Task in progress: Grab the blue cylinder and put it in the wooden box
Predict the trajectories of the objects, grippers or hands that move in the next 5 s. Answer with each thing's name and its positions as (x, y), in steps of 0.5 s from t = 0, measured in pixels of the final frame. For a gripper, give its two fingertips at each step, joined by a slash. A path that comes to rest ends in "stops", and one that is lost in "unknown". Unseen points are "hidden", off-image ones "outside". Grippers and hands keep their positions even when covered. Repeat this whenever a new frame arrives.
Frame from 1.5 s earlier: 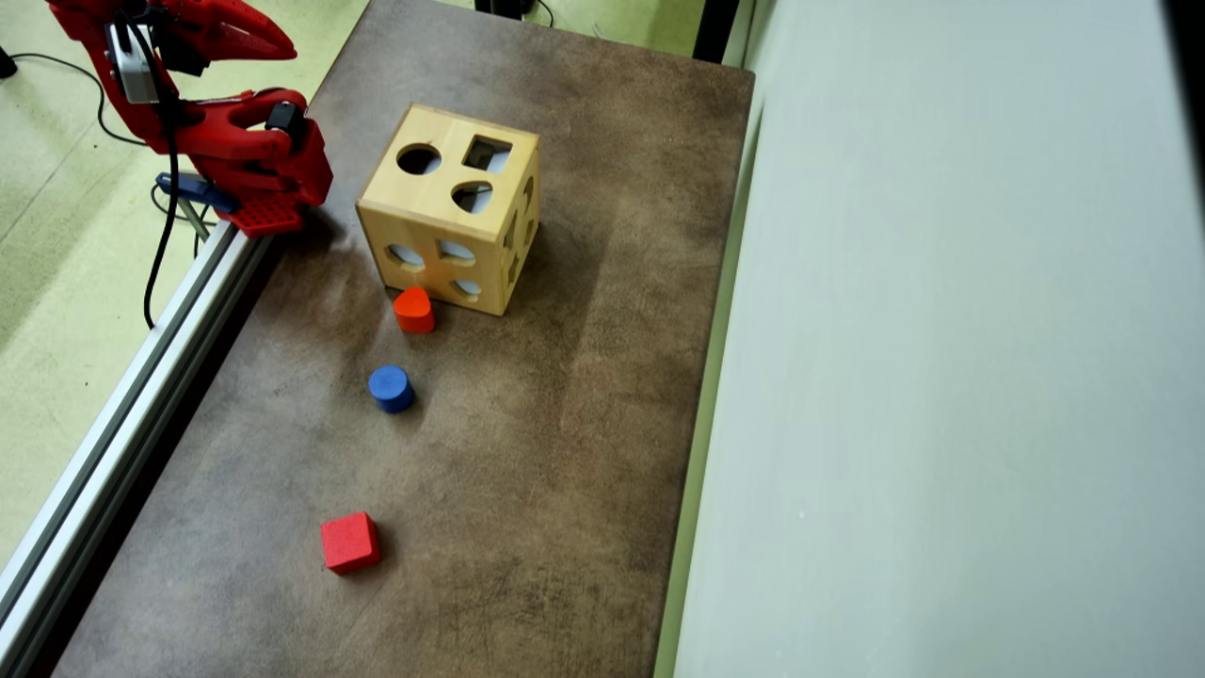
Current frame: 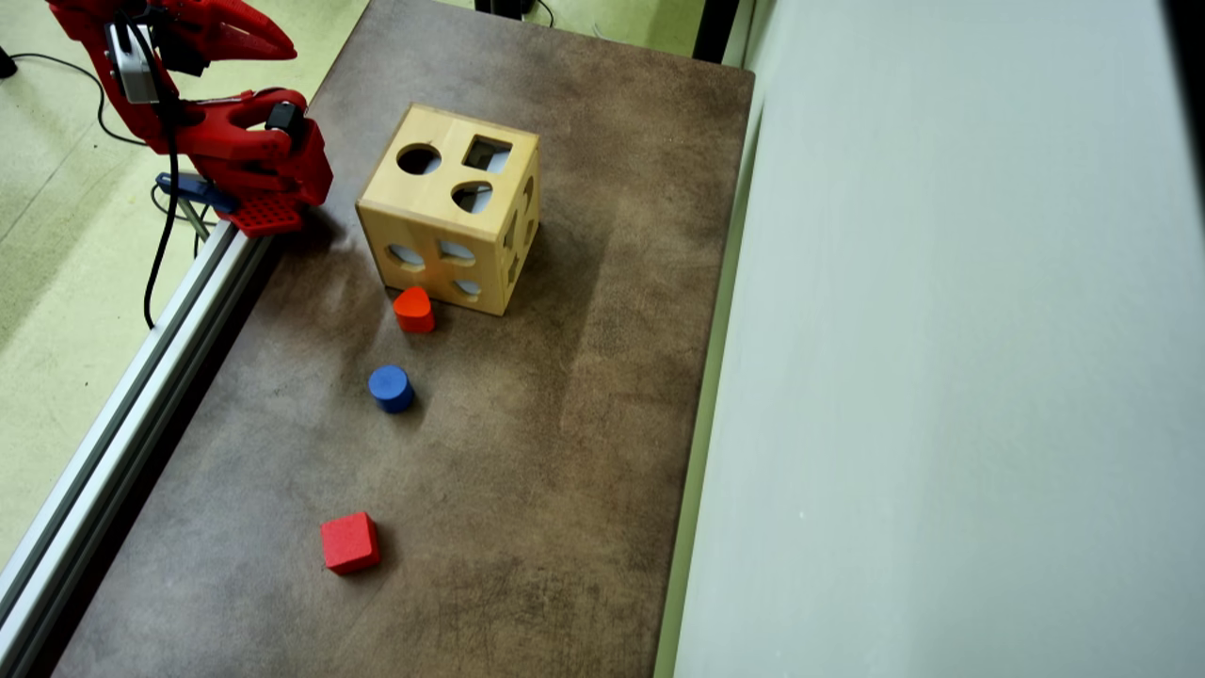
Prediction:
gripper: (306, 59)/(306, 59) (306, 60)/(306, 59) (322, 66)/(325, 58) (356, 124)/(364, 120) (343, 254)/(358, 255) (343, 300)/(375, 316) (359, 337)/(390, 355) (365, 351)/(396, 370) (371, 363)/(402, 382) (363, 377)/(393, 397) (360, 378)/(391, 397)

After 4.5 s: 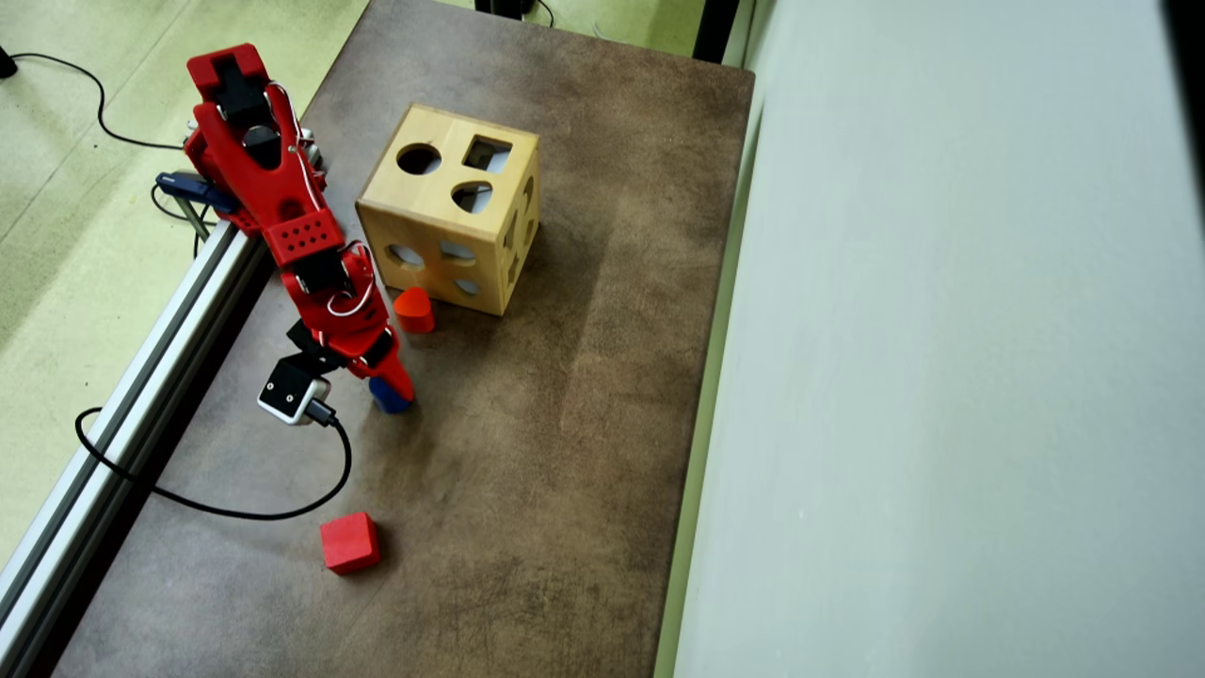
blue cylinder: (392, 390) (392, 390) (392, 390) (397, 386) (403, 382) (405, 382) (403, 380) (400, 378) (398, 368) (392, 280) (384, 188)
gripper: (363, 377)/(393, 397) (360, 378)/(391, 397) (365, 388)/(396, 405) (376, 385)/(401, 396) (381, 382)/(406, 393) (383, 384)/(407, 393) (379, 366)/(404, 375) (379, 366)/(403, 375) (381, 364)/(404, 370) (366, 293)/(390, 294) (364, 180)/(388, 171)

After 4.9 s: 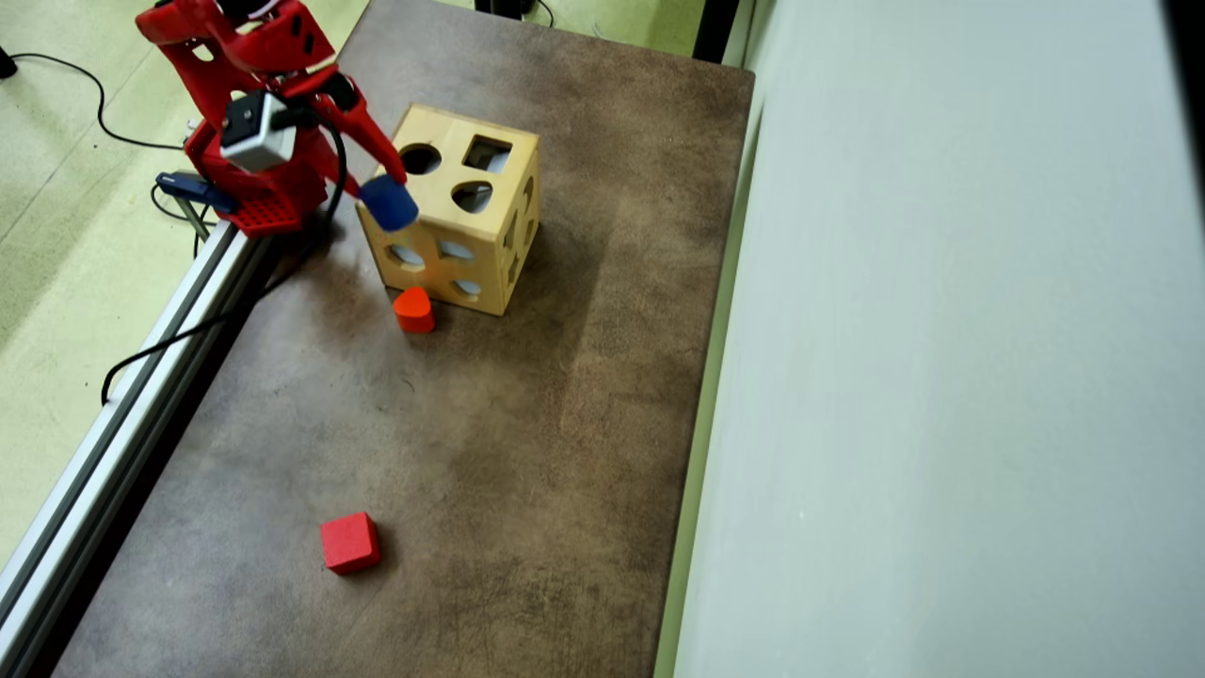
blue cylinder: (388, 202) (384, 153) (394, 124) (397, 129) (401, 134) (405, 140) (410, 145) (414, 147) hidden hidden hidden
gripper: (367, 202)/(390, 194) (362, 155)/(386, 148) (369, 119)/(392, 110) (373, 121)/(396, 113) (379, 131)/(405, 126) (382, 138)/(409, 135) (392, 135)/(418, 131) (396, 141)/(422, 137) (396, 140)/(447, 133) (373, 88)/(415, 61) (327, 71)/(339, 51)

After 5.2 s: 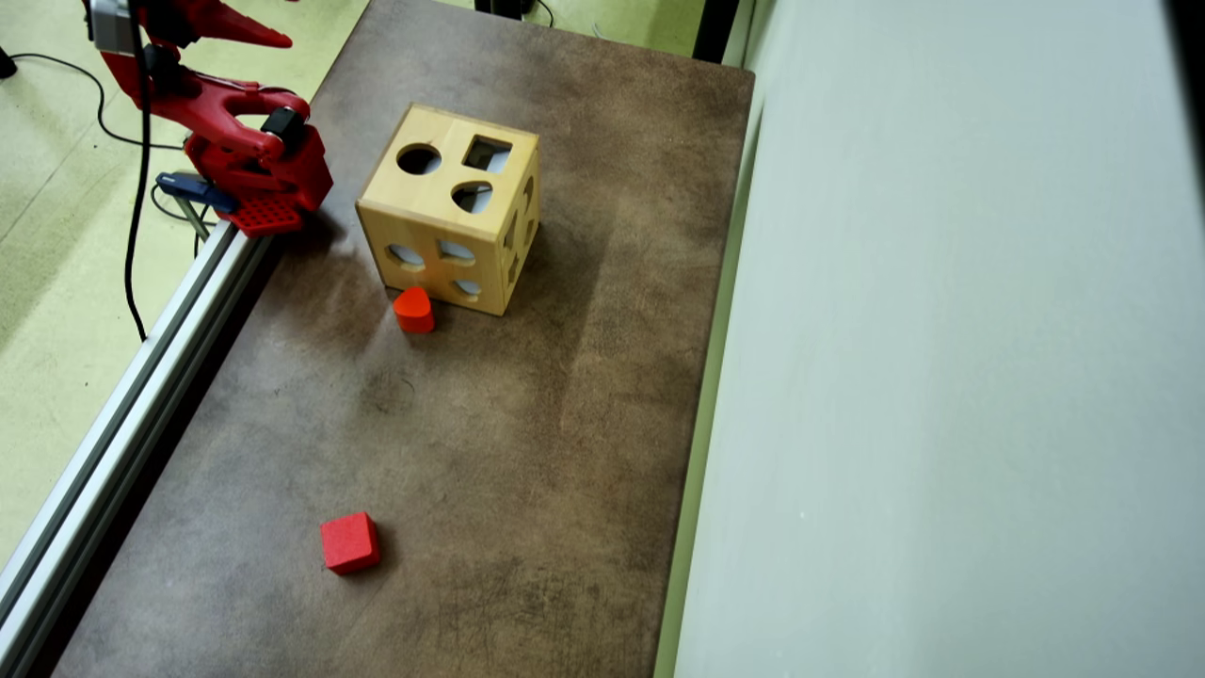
gripper: (305, 55)/(311, 30) (293, 45)/(293, 37) (302, 65)/(302, 63) stops

